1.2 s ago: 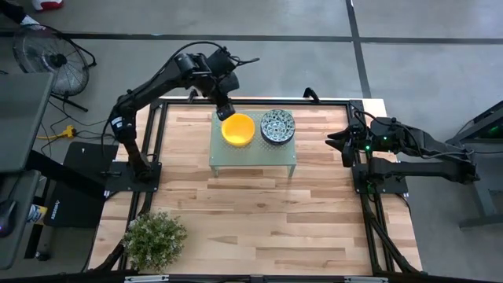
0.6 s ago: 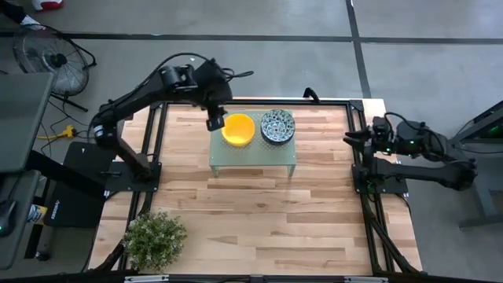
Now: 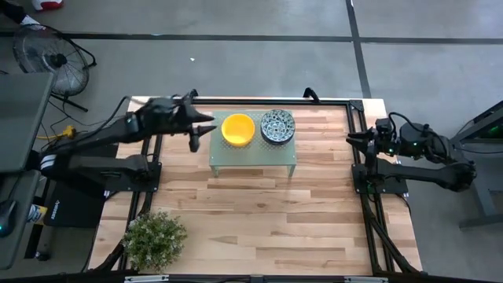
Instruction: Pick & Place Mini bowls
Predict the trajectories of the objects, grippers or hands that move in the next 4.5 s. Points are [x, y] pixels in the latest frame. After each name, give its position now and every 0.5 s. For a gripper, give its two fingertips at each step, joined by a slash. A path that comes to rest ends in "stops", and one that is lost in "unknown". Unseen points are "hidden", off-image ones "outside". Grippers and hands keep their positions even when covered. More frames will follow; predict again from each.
robot's left gripper: [215, 119]/[217, 126] [206, 131]/[207, 138] [201, 139]/[202, 145] [199, 135]/[200, 141] [199, 135]/[201, 141] [199, 137]/[200, 144] [197, 140]/[198, 147] stops
robot's right gripper: [345, 139]/[347, 135] [338, 134]/[339, 131] [325, 134]/[326, 131] [326, 131]/[327, 129] [318, 137]/[318, 135] [318, 144]/[317, 142] [320, 149]/[320, 146] stops

